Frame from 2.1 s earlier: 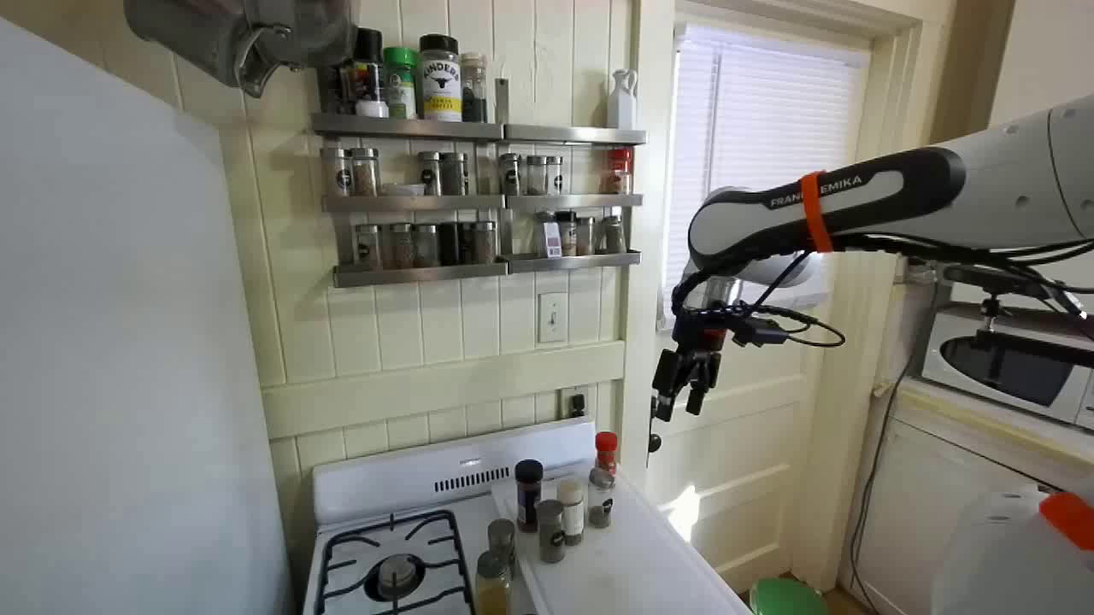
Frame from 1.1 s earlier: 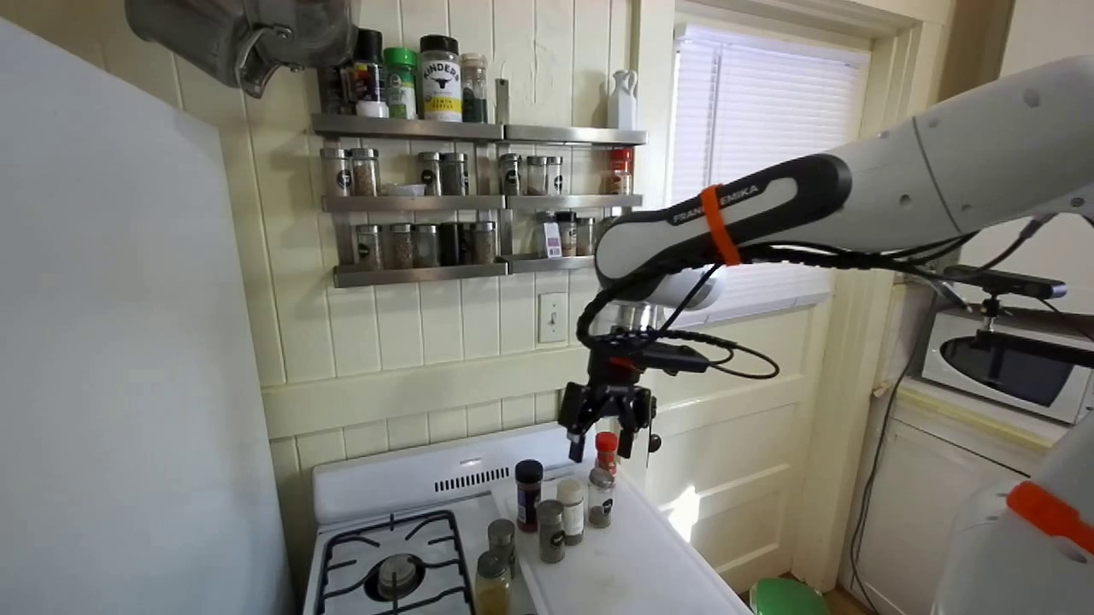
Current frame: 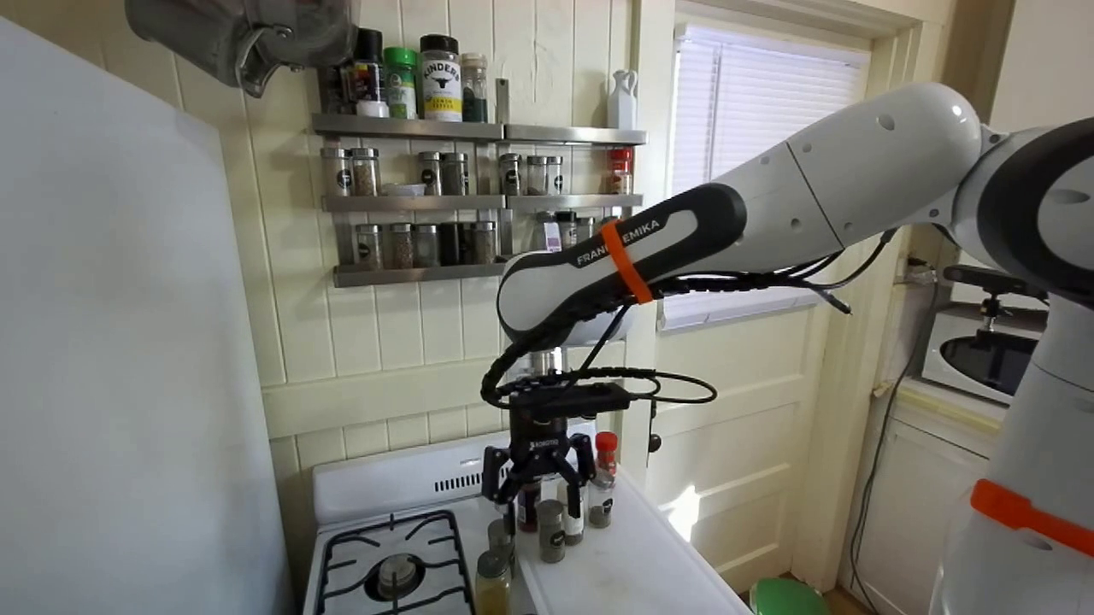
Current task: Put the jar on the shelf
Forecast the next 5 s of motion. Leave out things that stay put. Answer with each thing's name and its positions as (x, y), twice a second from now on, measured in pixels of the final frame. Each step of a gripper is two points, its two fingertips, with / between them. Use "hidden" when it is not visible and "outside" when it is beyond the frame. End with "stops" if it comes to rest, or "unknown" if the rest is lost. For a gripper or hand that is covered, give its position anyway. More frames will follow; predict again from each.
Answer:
glass spice jar with metal lid: hidden hidden hidden hidden hidden hidden hidden hidden hidden (640, 449) (654, 364)
gripper: (574, 516)/(515, 532) (560, 558)/(494, 586) (572, 572)/(506, 605) (570, 591)/outside outside outside outside outside (586, 565)/(551, 588) (669, 418)/(636, 440) (679, 406)/(646, 428)

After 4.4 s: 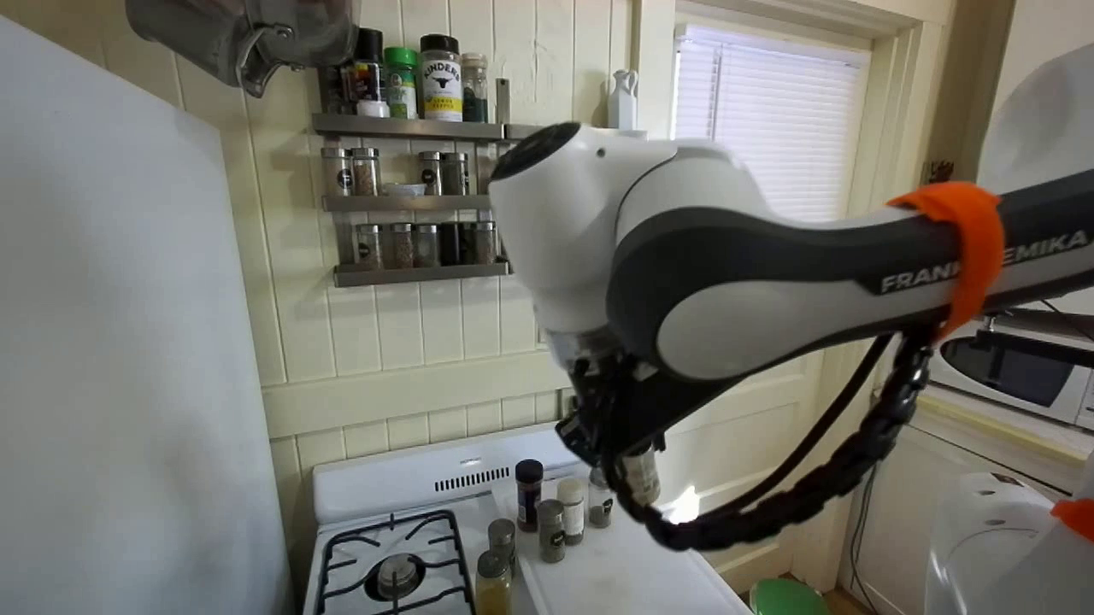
glass spice jar with metal lid: (638, 466) (651, 381) (664, 296) (673, 231) (666, 217) (647, 170) (626, 169) (622, 170) (621, 171) stops
gripper: (655, 444)/(622, 466) (679, 408)/(646, 430) (691, 307)/(658, 322) (695, 216)/(664, 227) (687, 207)/(656, 215) (668, 160)/(642, 162) (644, 163)/(620, 164) (646, 163)/(622, 164) (641, 162)/(619, 161) (635, 166)/(613, 165) (634, 171)/(612, 167)

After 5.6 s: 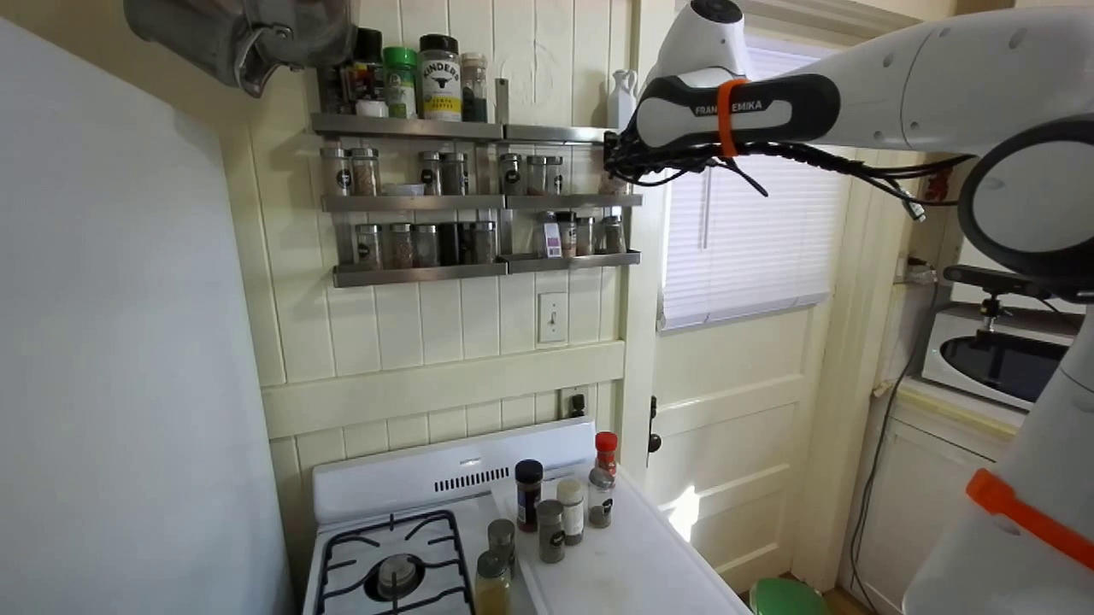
gripper: (634, 180)/(612, 177) (626, 182)/(605, 178) (623, 186)/(602, 182) (624, 191)/(602, 187) (635, 200)/(595, 194) (638, 181)/(597, 178) (647, 151)/(605, 150) (648, 155)/(606, 155) (645, 169)/(605, 177) (668, 157)/(629, 165) (666, 159)/(627, 167)

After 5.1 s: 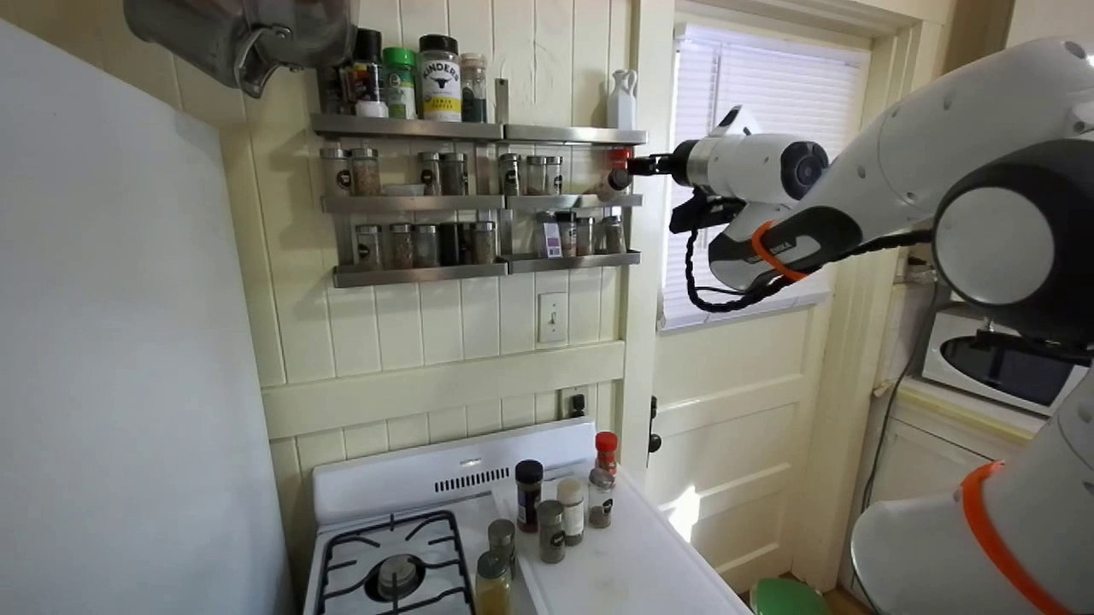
gripper: (665, 161)/(626, 168) (653, 181)/(616, 185) (646, 193)/(611, 198) (639, 195)/(604, 202) (631, 181)/(596, 187) (621, 180)/(598, 184) (618, 161)/(599, 164) (616, 155)/(597, 158) (610, 159)/(592, 162) (610, 167)/(591, 170) (617, 172)/(598, 172)

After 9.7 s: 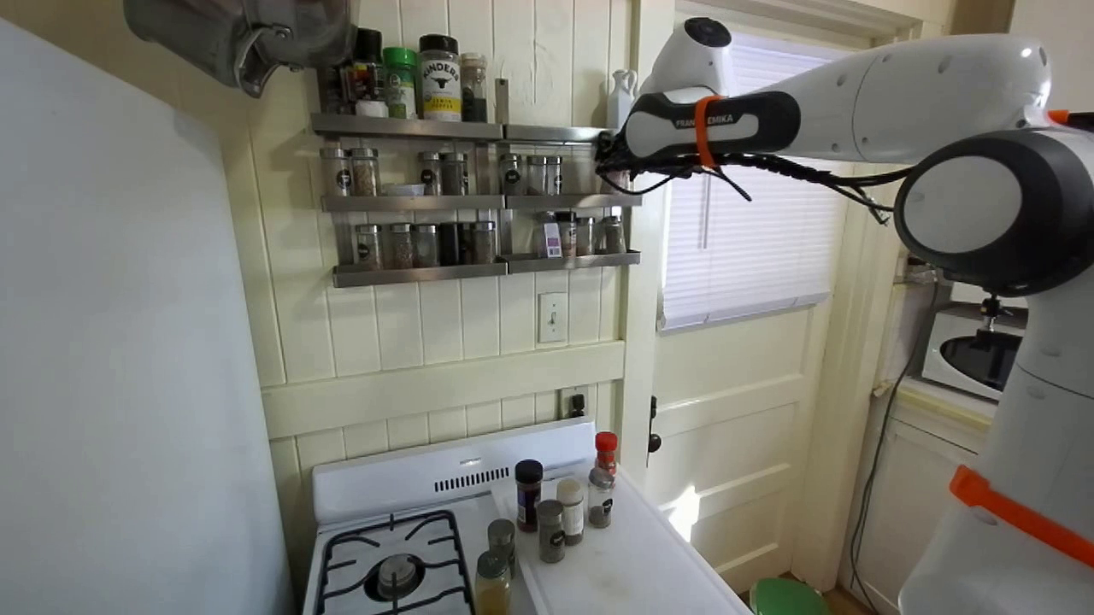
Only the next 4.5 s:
gripper: (630, 178)/(602, 174) (622, 198)/(590, 192) (622, 193)/(586, 187) (633, 168)/(594, 165) (627, 172)/(607, 170) (623, 179)/(622, 179) (619, 182)/(619, 182) stops

